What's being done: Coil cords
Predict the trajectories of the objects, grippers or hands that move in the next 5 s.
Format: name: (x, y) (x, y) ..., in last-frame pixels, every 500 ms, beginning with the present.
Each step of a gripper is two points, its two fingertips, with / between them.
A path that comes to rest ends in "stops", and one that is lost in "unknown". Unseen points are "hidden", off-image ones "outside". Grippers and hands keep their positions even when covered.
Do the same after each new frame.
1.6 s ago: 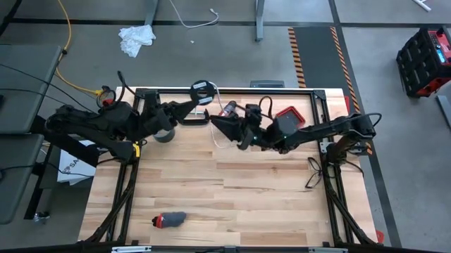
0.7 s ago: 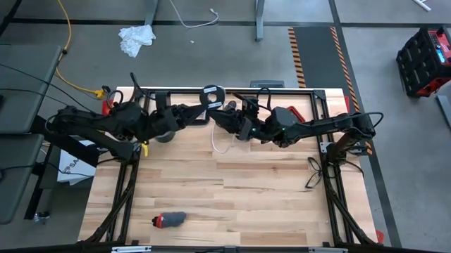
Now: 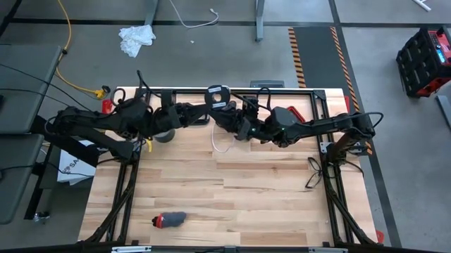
black spool with white labels: (217, 97) (216, 96) (215, 94) (215, 94) (210, 102) (200, 133) (187, 159) (182, 166) (179, 162) (176, 158) (177, 153)
robot's left gripper: (212, 106)/(212, 106) (211, 105)/(211, 105) (211, 104)/(211, 104) (212, 104)/(212, 104) (210, 104)/(210, 105) (208, 106)/(206, 108) (208, 107)/(206, 109) (199, 130)/(201, 135) (178, 150)/(182, 156) (166, 160)/(172, 164) (165, 144)/(171, 146)
robot's right gripper: (208, 110)/(207, 108) (209, 107)/(208, 106) (208, 106)/(208, 105) (208, 106)/(208, 106) (209, 104)/(209, 104) (208, 107)/(208, 107) (207, 109)/(207, 109) (211, 131)/(211, 131) (230, 149)/(230, 149) stops

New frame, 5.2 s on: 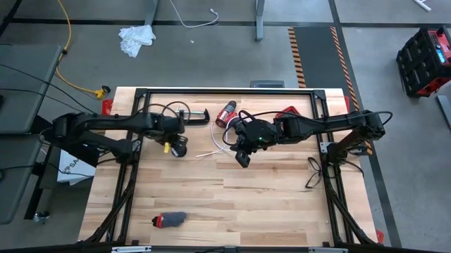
black spool with white labels: (179, 150) (182, 156) (181, 157) (181, 157) (181, 157) (181, 157) (185, 158) (189, 159) (189, 161) (185, 168) (179, 165)
robot's left gripper: (171, 142)/(177, 144) (178, 145)/(184, 147) (179, 146)/(184, 148) (178, 153)/(181, 157) (180, 158)/(184, 163) (179, 154)/(183, 163) (178, 159)/(181, 168) (188, 161)/(190, 164) (189, 161)/(188, 165) (184, 170)/(182, 172) (178, 165)/(178, 168)
robot's right gripper: (231, 149)/(231, 149) (231, 149)/(231, 149) (232, 149)/(232, 149) (233, 148)/(233, 148) (233, 145)/(233, 145) (232, 144)/(232, 144) (232, 144)/(232, 144) (233, 145)/(233, 145) (234, 158)/(234, 158) (214, 155)/(214, 152) (218, 160)/(217, 153)

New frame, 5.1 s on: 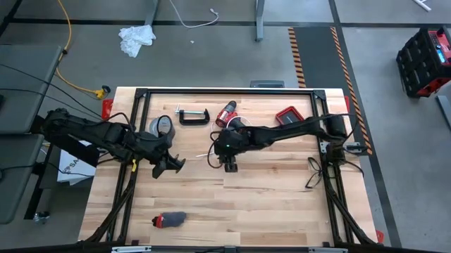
black spool with white labels: (178, 164) (179, 162) (181, 161) (184, 160) (188, 172) (192, 184) (194, 185) (195, 184) (195, 184) (195, 184) hidden
white cord: (221, 139) (223, 139) (224, 139) (226, 141) (227, 145) (229, 149) (229, 150) (230, 150) (230, 150) (230, 150) (234, 154)
robot's left gripper: (178, 165)/(178, 168) (180, 164)/(181, 167) (182, 163)/(182, 166) (183, 162)/(184, 166) (190, 186)/(188, 189) (191, 189)/(189, 194) (191, 179)/(190, 186) (190, 170)/(190, 178) (191, 173)/(193, 179) (191, 180)/(193, 184) (197, 163)/(197, 163)
robot's right gripper: (218, 159)/(218, 152) (215, 154)/(215, 147) (218, 159)/(218, 156) (229, 164)/(229, 164) (239, 166)/(239, 166) (239, 172)/(239, 172) (239, 174)/(239, 174) (239, 174)/(239, 174) (239, 174)/(239, 174) (239, 174)/(239, 174) (237, 181)/(237, 181)

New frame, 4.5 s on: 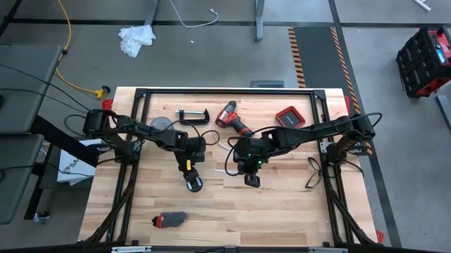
black spool with white labels: (195, 184) hidden hidden hidden (198, 180) (203, 181) (206, 181) (209, 182) (211, 182) (213, 182) (217, 183)
white cord: (230, 150) (234, 154) (238, 158) (241, 161) (240, 161) (241, 161) stops
robot's left gripper: (191, 180)/(193, 184) (197, 163)/(197, 163) (197, 167)/(197, 167) (197, 178)/(197, 178) (201, 179)/(201, 179) (202, 183)/(202, 183) (202, 181)/(202, 185) (199, 178)/(199, 185) (205, 179)/(204, 186) (209, 180)/(208, 186) (210, 181)/(209, 187)
robot's right gripper: (239, 174)/(239, 174) (237, 181)/(237, 181) (222, 174)/(222, 174) (226, 179)/(226, 179) (220, 180)/(220, 180) (220, 181)/(220, 181) (223, 183)/(223, 183) (226, 185)/(226, 185) (226, 186)/(226, 186) (226, 186)/(226, 186) (230, 186)/(230, 186)

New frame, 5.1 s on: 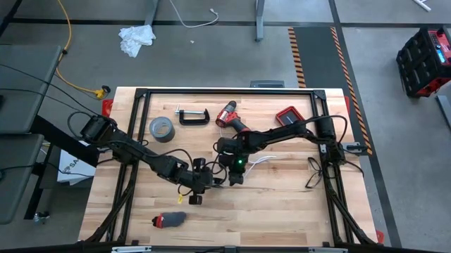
black spool with white labels: (218, 183) (228, 181) (238, 180) stops
white cord: (245, 161) (248, 159) (252, 156) stops
robot's left gripper: (210, 181)/(209, 187) (213, 180)/(213, 187) (218, 178)/(218, 184) (220, 176)/(220, 182) (226, 179)/(224, 186) (230, 182)/(229, 188) (233, 180)/(233, 186) (233, 178)/(232, 185) (235, 176)/(235, 182) stops
robot's right gripper: (231, 186)/(231, 186) (236, 183)/(236, 183) (255, 177)/(255, 177) (260, 174)/(260, 174) (256, 177)/(256, 177) stops

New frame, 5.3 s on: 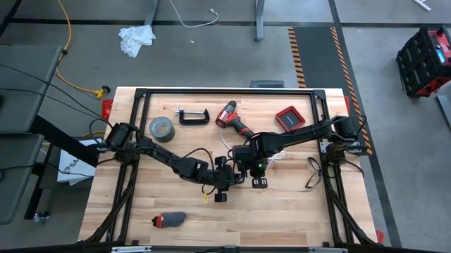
black spool with white labels: (237, 178) (238, 178) (239, 180) (240, 180) (240, 180) (240, 180) (240, 180) (241, 180) (243, 180) (254, 180) (268, 180)
robot's left gripper: (234, 177)/(234, 183) (233, 177)/(234, 183) (236, 175)/(236, 182) (236, 177)/(236, 183) (237, 178)/(237, 184) (238, 175)/(237, 182) (238, 178)/(238, 185) (238, 179)/(238, 185) (239, 179)/(238, 184) (240, 178)/(240, 184) (244, 178)/(243, 183)
robot's right gripper: (255, 177)/(255, 177) (254, 177)/(254, 177) (256, 179)/(256, 179) (257, 182)/(257, 182) (257, 182)/(257, 182) (257, 184)/(257, 184) (256, 184)/(256, 184) (256, 184)/(256, 184) (258, 183)/(258, 183) (269, 179)/(269, 179) (288, 179)/(288, 179)

